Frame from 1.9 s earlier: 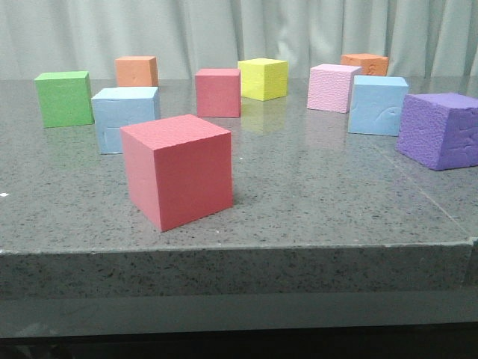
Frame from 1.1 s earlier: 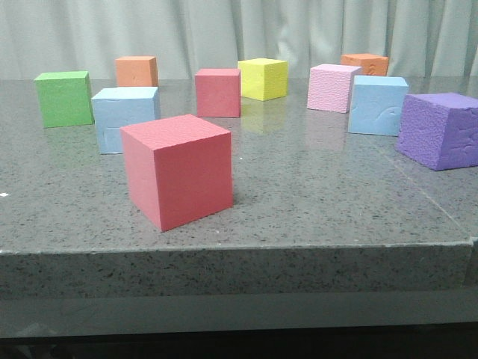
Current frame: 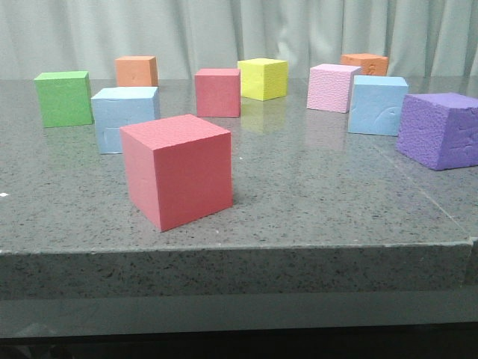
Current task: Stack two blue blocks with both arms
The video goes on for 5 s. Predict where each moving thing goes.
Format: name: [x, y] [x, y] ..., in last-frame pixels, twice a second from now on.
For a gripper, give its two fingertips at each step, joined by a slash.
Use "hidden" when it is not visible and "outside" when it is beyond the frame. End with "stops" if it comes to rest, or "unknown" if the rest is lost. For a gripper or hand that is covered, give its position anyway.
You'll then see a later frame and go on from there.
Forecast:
right gripper: outside outside outside outside outside outside outside outside [382, 13]/[453, 12] [356, 60]/[427, 62] [351, 90]/[410, 87]

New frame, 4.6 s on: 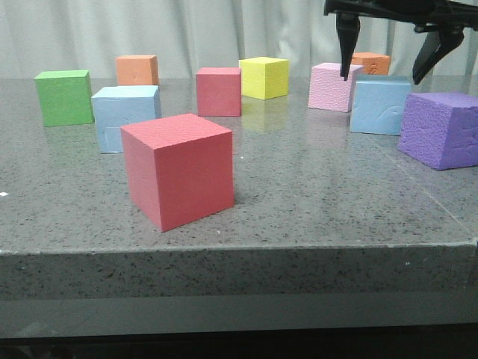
light blue foam block: [379, 105] [382, 105] [315, 110] [248, 116] [219, 119] stops
right gripper: [345, 79]/[416, 83] [354, 94]/[407, 89] [286, 100]/[340, 93] [217, 107]/[272, 98] [188, 100]/[248, 93] [184, 49]/[253, 52] outside outside outside outside outside

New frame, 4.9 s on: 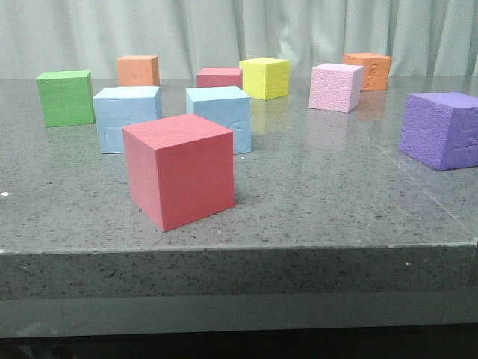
light blue foam block: [127, 120] [127, 120] [127, 120] [127, 119] [130, 101] [133, 44] [158, 51] [182, 57] [202, 64] stops
left gripper: outside outside [71, 62]/[155, 51] [87, 111]/[164, 104] [96, 87]/[157, 84] [98, 26]/[162, 22] [124, 35]/[189, 28] [149, 43]/[216, 34] [169, 50]/[239, 38] outside outside

